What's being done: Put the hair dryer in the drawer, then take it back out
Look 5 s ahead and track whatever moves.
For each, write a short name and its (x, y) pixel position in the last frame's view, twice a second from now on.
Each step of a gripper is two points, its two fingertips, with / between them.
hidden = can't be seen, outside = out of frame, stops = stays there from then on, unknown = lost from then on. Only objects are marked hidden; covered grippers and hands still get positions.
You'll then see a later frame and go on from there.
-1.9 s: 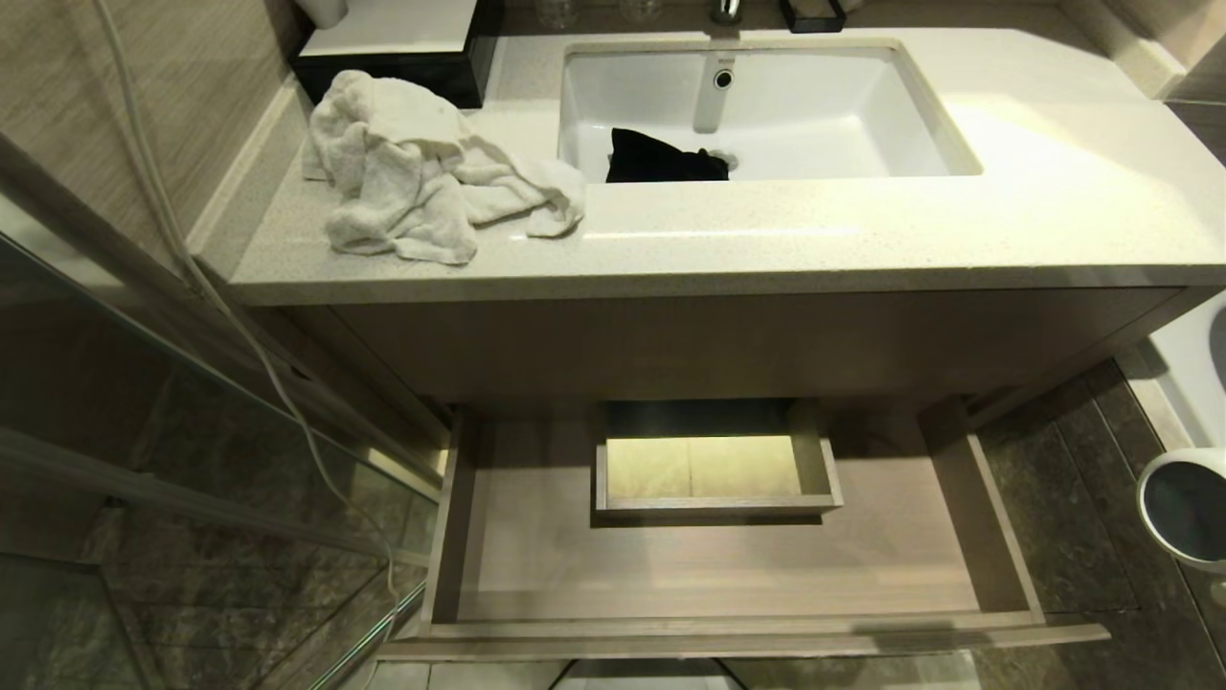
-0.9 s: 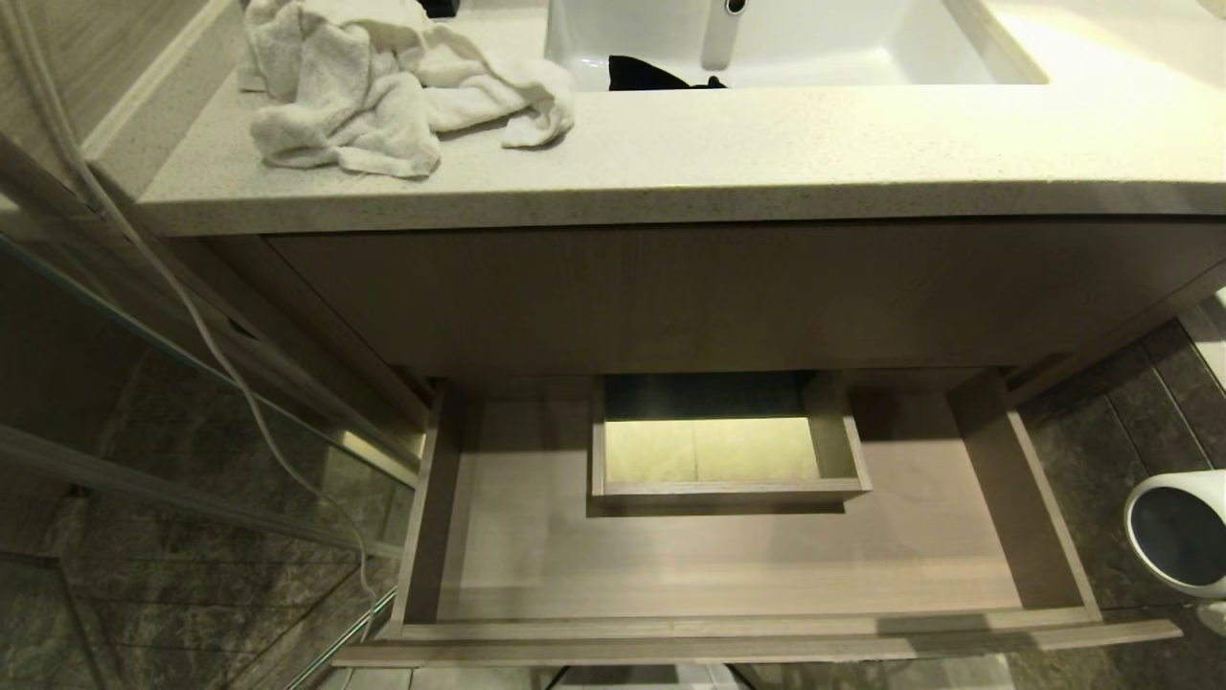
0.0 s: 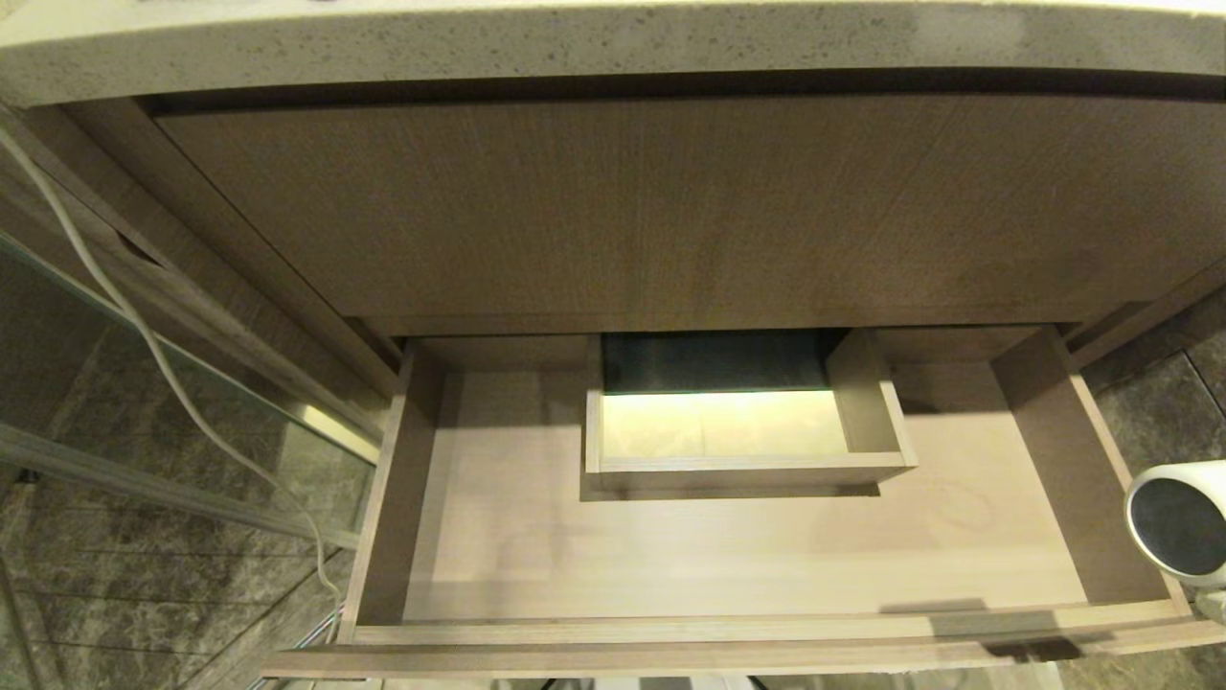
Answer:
white hair dryer: (1199, 550) (1163, 515) (1127, 480) (1088, 454) (1043, 448) (997, 441) (967, 428) (953, 434) (950, 427) (949, 422) (948, 417)
robot's right gripper: (1211, 612)/outside (1201, 610)/outside (1123, 517)/(1167, 522) (1023, 442)/(1057, 448) (987, 447)/(1018, 452) (965, 435)/(994, 436) (935, 420)/(963, 419) (925, 425)/(951, 424) (919, 423)/(945, 422) (921, 397)/(969, 394) (955, 398)/(1008, 398)

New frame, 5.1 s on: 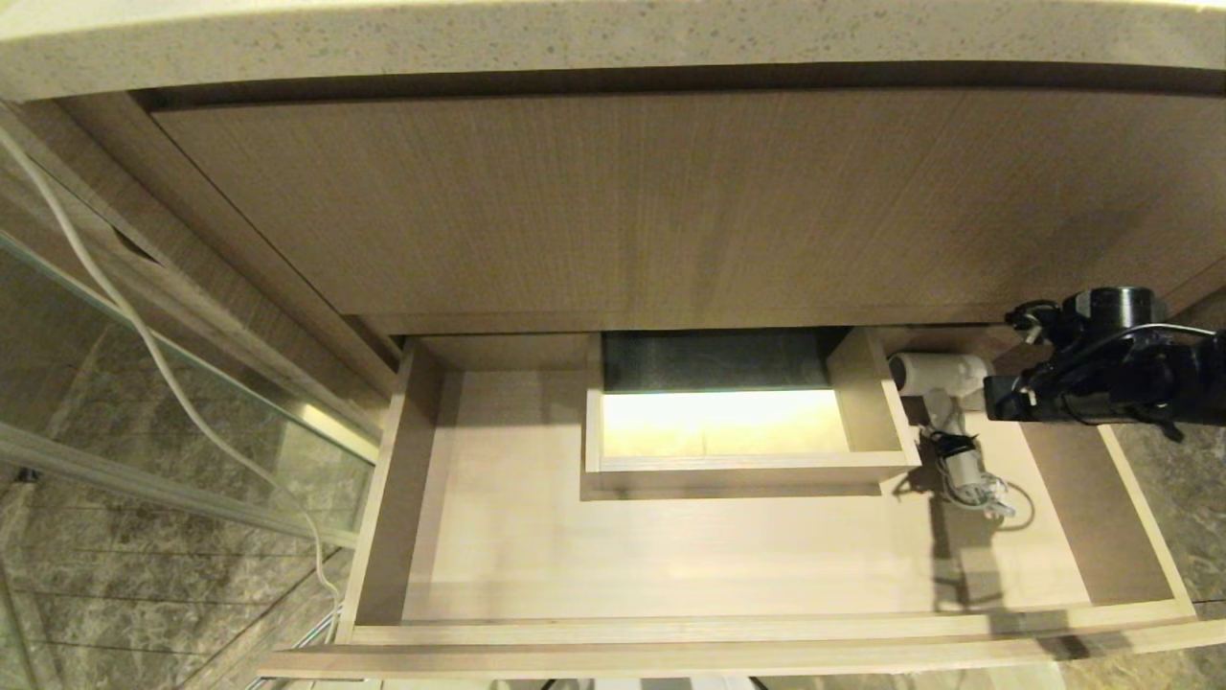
light wooden drawer: (755, 502) (755, 502) (755, 502) (754, 500) (751, 480) (741, 387) (732, 332) stops
robot's right gripper: (965, 404)/(1013, 404) (1075, 557)/(1078, 557) (1150, 648)/(1152, 648) outside (1118, 628)/(1121, 627) (1085, 455)/(1088, 455) (1105, 448)/(1107, 448) (1178, 476)/(1181, 476) outside outside outside

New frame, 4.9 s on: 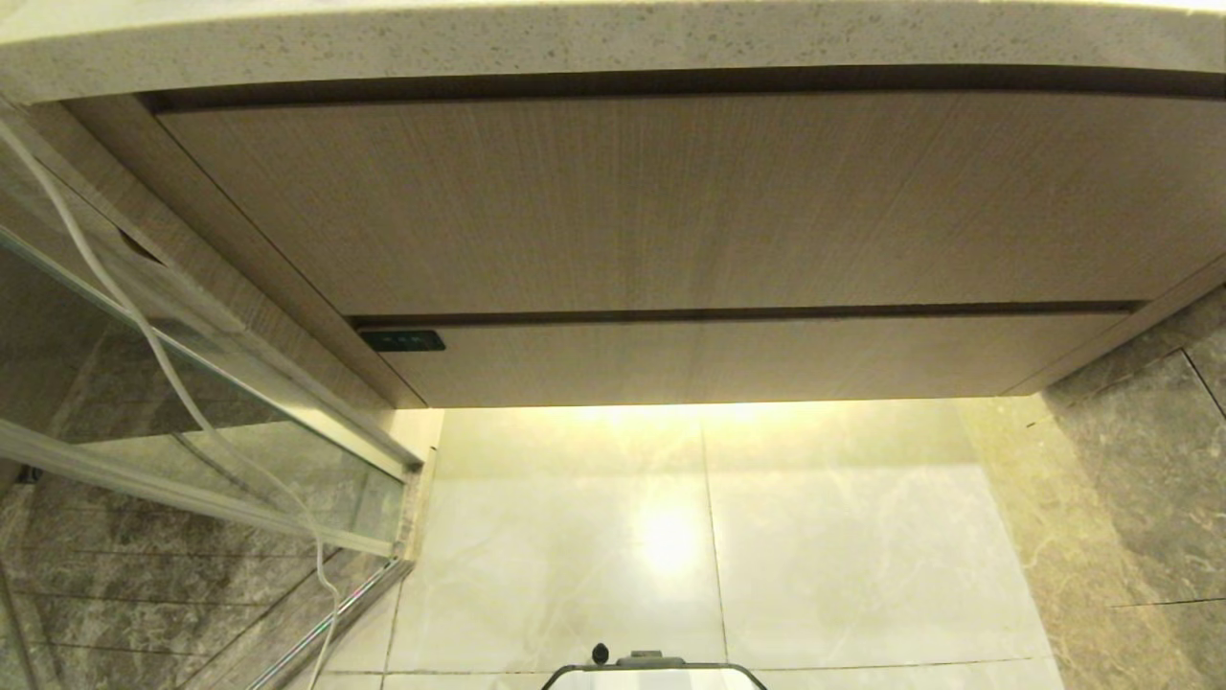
robot's right gripper: outside outside outside outside outside outside (1127, 425)/(1129, 424) (863, 481)/(883, 451) (835, 437)/(844, 369) (825, 393)/(849, 318) (823, 396)/(852, 320)

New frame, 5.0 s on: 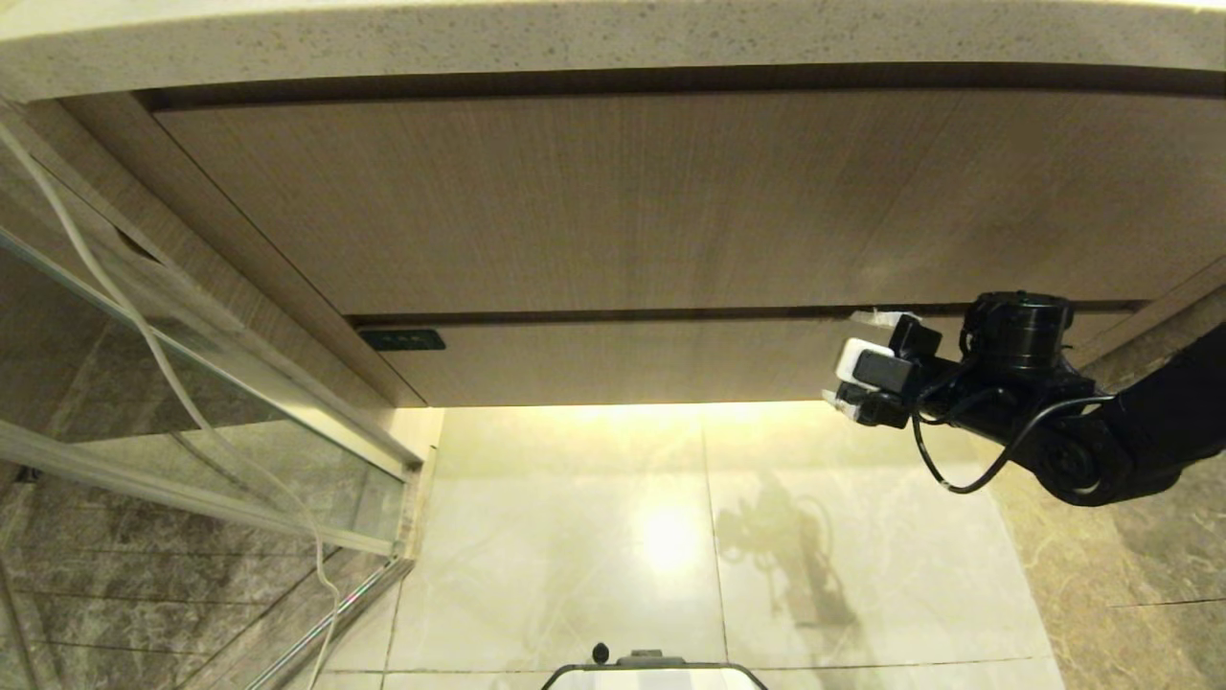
white hair dryer: hidden hidden hidden hidden hidden hidden hidden hidden (874, 293) (892, 314) (911, 335)
light wooden drawer: (730, 324) (730, 324) (730, 324) (730, 324) (730, 324) (731, 332) (733, 343) (735, 355) (738, 366) (740, 383) (743, 400)
robot's right gripper: (823, 396)/(852, 320) (816, 386)/(849, 315) (804, 385)/(836, 313) (793, 384)/(824, 314) (797, 398)/(826, 329) (828, 426)/(853, 355) (834, 432)/(858, 361) (845, 429)/(873, 355) (883, 446)/(917, 366) (935, 454)/(1008, 402) (1075, 490)/(1125, 476)

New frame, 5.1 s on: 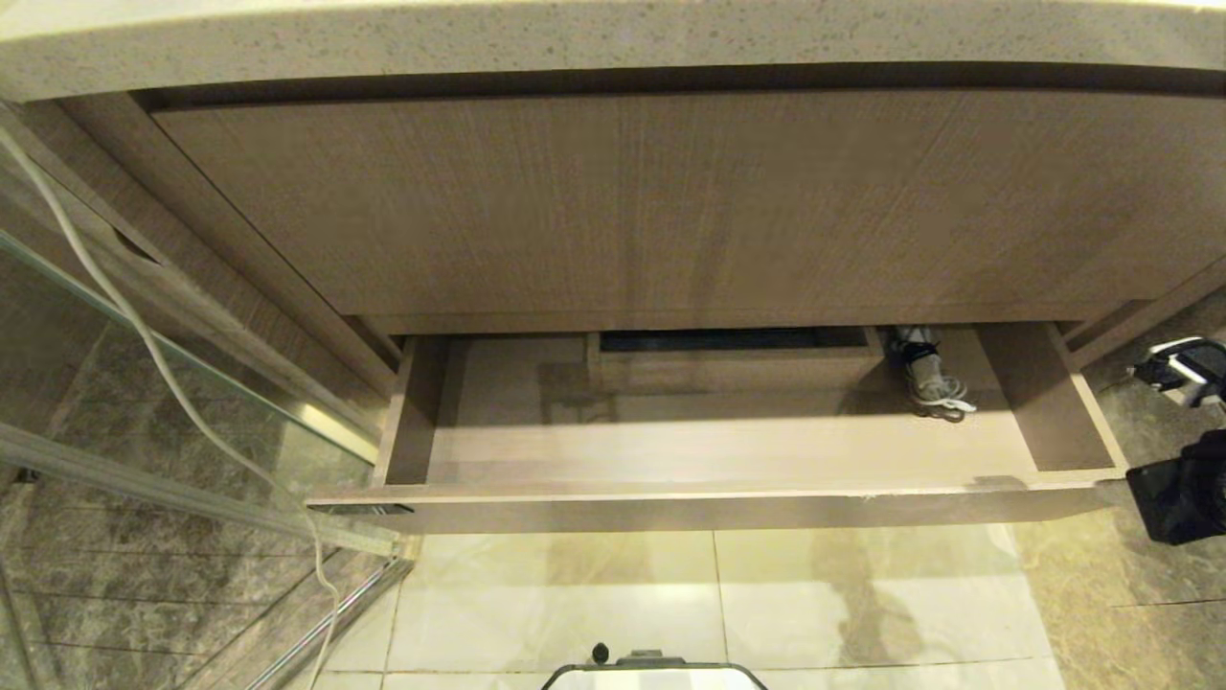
white hair dryer: (914, 337) (925, 362) (937, 388) (947, 411) (948, 416) (948, 416) (948, 416) (954, 416) (985, 410) (1025, 429) (1113, 424)
light wooden drawer: (743, 402) (747, 434) (750, 465) (754, 496) stops
robot's right gripper: (1101, 492)/(1136, 483) (1210, 479)/(1213, 479) (1113, 454)/(1116, 454) (1028, 436)/(1059, 437) (967, 424)/(1030, 429) (919, 429)/(983, 437) (916, 436)/(961, 441) (928, 430)/(962, 433) (960, 421)/(998, 424) (994, 452)/(1036, 452) (1079, 445)/(1134, 444)

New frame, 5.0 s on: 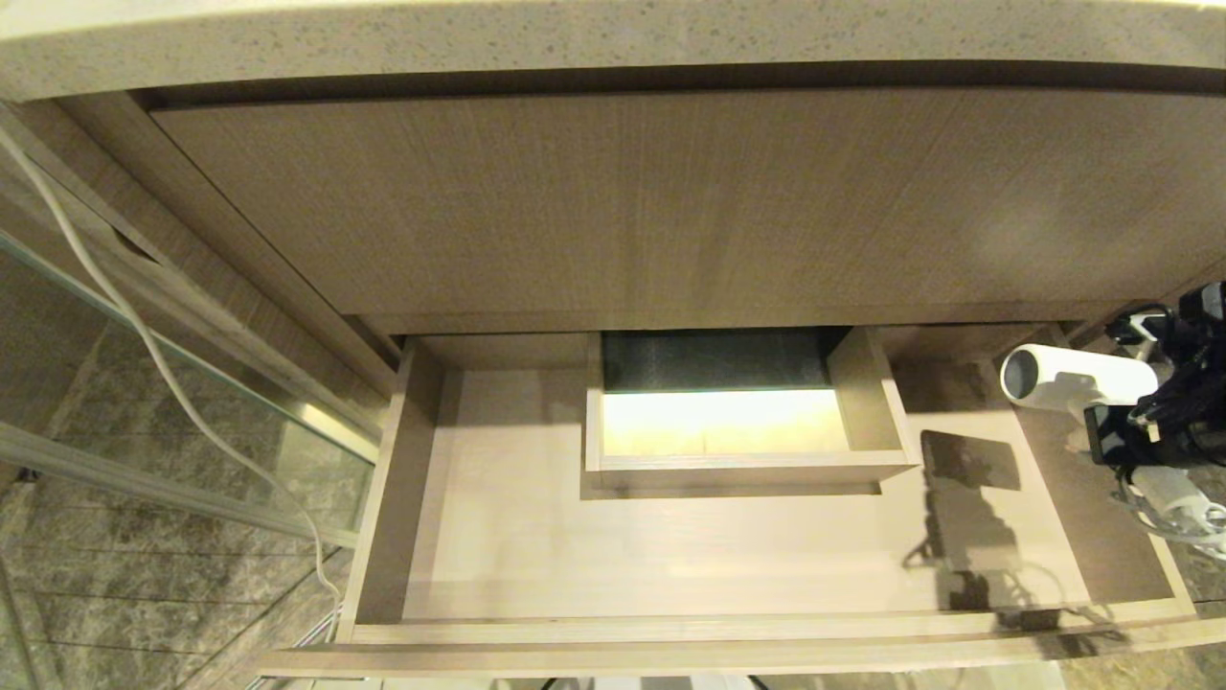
white hair dryer: (1113, 424) (1179, 385) hidden hidden hidden (1224, 284) (1221, 227) (1189, 206) (1153, 192) (1109, 212) (1105, 215)
light wooden drawer: (755, 502) (753, 502) (747, 508) (739, 516) (729, 522) (724, 525) (731, 560) (734, 585) (737, 607) stops
robot's right gripper: (1079, 445)/(1134, 444) (1189, 408)/outside outside outside outside outside outside outside (1166, 210)/outside (1087, 236)/(1163, 214) (1117, 210)/(1199, 182)

